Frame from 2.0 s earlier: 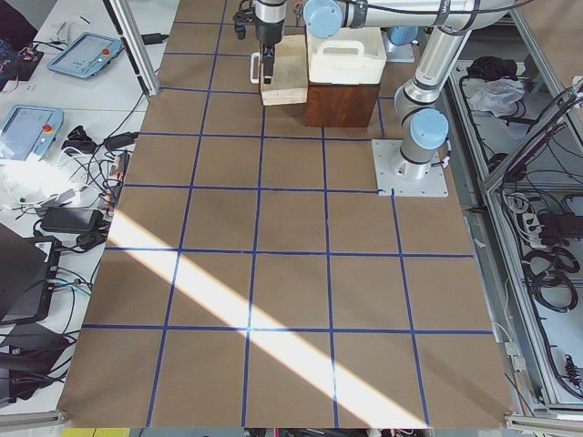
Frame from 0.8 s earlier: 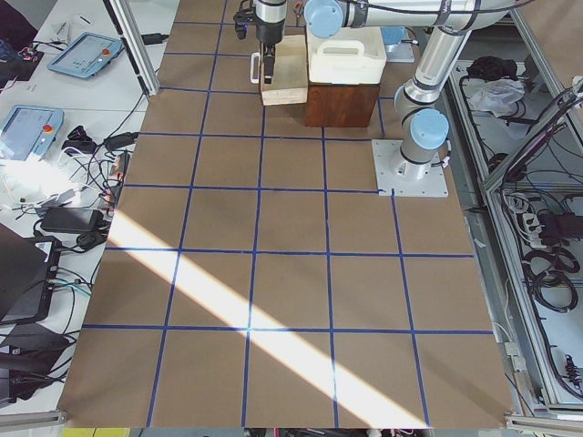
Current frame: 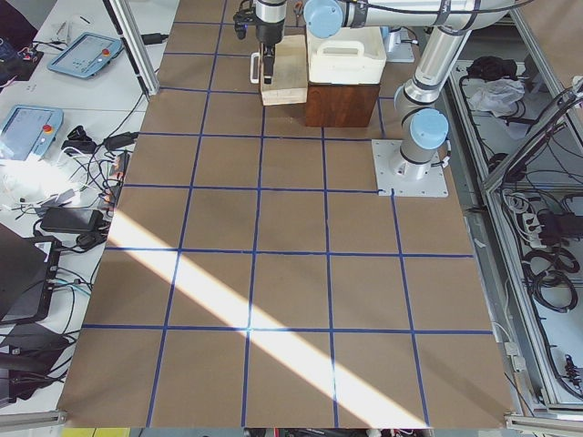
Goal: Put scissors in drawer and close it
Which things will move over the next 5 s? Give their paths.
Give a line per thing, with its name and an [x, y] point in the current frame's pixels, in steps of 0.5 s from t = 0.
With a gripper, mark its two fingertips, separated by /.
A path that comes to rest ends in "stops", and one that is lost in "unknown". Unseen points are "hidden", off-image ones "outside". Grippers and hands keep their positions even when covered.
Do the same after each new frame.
robot's right gripper: outside [301, 1]/outside [301, 12]/[285, 10] [304, 17]/[288, 16] [303, 16]/[292, 15] [303, 16]/[293, 15] [301, 16]/[295, 16] [293, 4]/[288, 3] outside outside [265, 0]/outside

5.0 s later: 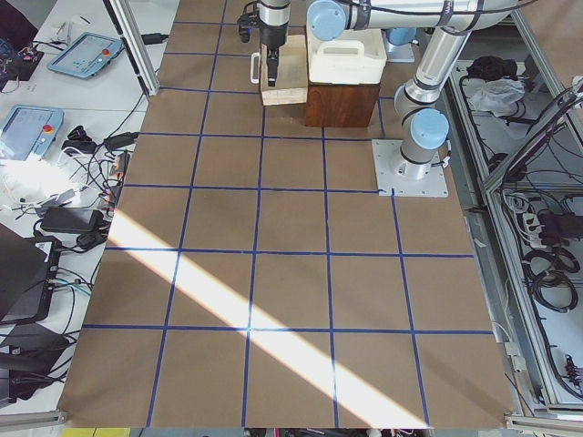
orange-handled scissors: hidden hidden [278, 58] [278, 60] [279, 64] [281, 69] stops
robot's right gripper: [265, 1]/outside [276, 38]/[269, 36] [281, 59]/[274, 57] [281, 65]/[274, 64] [282, 68]/[275, 67] [285, 74]/[278, 73] [285, 75]/[278, 74] [286, 76]/[279, 76] [286, 77]/[279, 76] [288, 77]/[278, 76] [290, 72]/[269, 69]

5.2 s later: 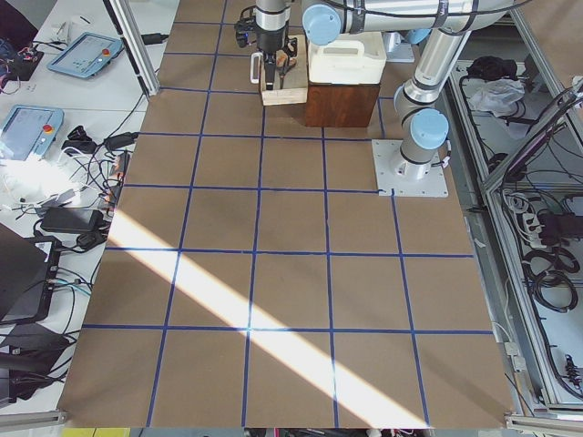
robot's left gripper: [270, 91]/[270, 73] [265, 93]/[265, 74] [259, 97]/[259, 78] [243, 96]/[243, 77] [236, 87]/[234, 69] [240, 87]/[236, 71] [246, 93]/[242, 78] [251, 93]/[246, 78] [253, 89]/[249, 75] [258, 86]/[254, 71] [263, 84]/[259, 70]
robot's right gripper: [287, 69]/[266, 65] [281, 40]/[260, 34] [283, 7]/outside outside outside outside outside stops

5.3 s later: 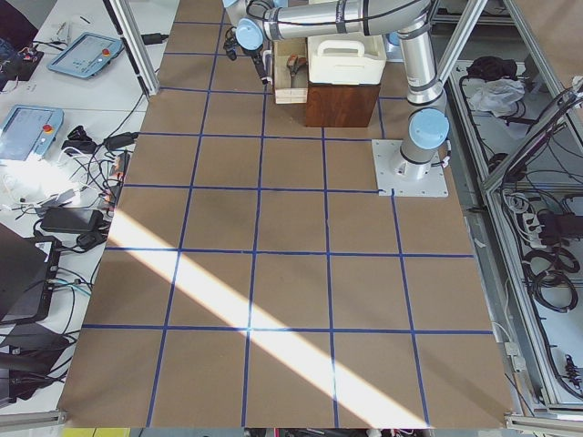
wooden drawer with white handle: [296, 68] [299, 68] [303, 68] [307, 67] [311, 67] [316, 67] [321, 66] [325, 66] stops
robot's left gripper: [266, 84]/[262, 70] [273, 84]/[268, 72] [276, 83]/[271, 71] [274, 85]/[269, 73] [280, 83]/[275, 71] [288, 81]/[283, 71] [294, 80]/[289, 71] [298, 80]/[293, 71] [299, 80]/[294, 71] [299, 80]/[294, 71] [282, 76]/[277, 64]

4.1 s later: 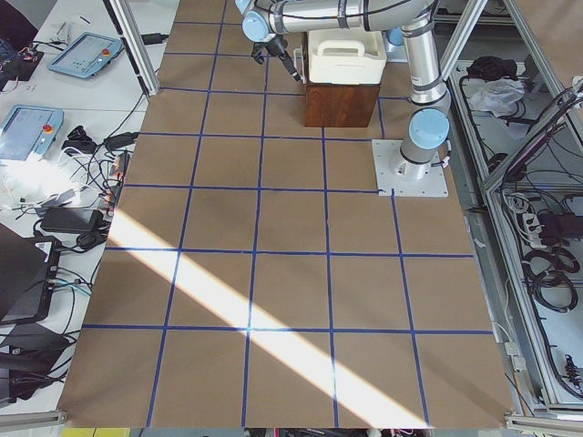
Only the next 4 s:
robot's left gripper: [299, 80]/[294, 71] [297, 79]/[293, 70] [279, 75]/[274, 63] [253, 76]/[252, 59] [243, 75]/[243, 57] [251, 75]/[250, 56] [266, 79]/[264, 60] [276, 80]/[273, 61] [280, 82]/[277, 62]

